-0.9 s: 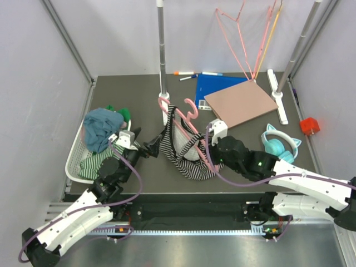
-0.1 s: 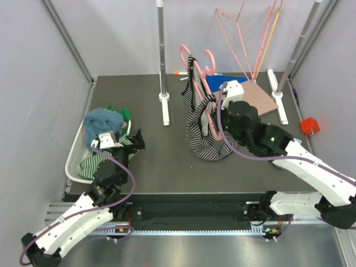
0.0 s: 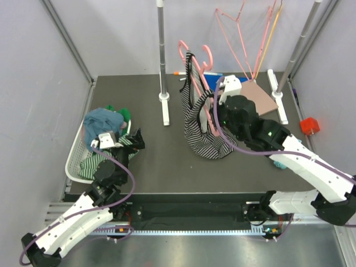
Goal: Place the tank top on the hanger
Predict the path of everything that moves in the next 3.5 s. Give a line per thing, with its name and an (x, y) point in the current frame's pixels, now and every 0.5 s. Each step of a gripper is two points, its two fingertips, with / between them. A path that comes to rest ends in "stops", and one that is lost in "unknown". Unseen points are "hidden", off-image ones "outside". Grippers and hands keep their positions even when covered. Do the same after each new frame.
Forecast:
black and white striped tank top: (203, 117) (199, 100) (191, 85) (190, 78) (190, 75) (196, 77) stops
thick pink plastic hanger: (200, 85) (195, 57) (192, 40) (192, 34) (193, 31) (205, 36) stops
robot's right gripper: (213, 108)/(213, 108) (209, 80)/(209, 80) (208, 62)/(208, 62) (208, 52)/(209, 52) (208, 52)/(208, 52) (209, 55)/(224, 52) (232, 85)/(254, 80) (237, 124)/(258, 120)

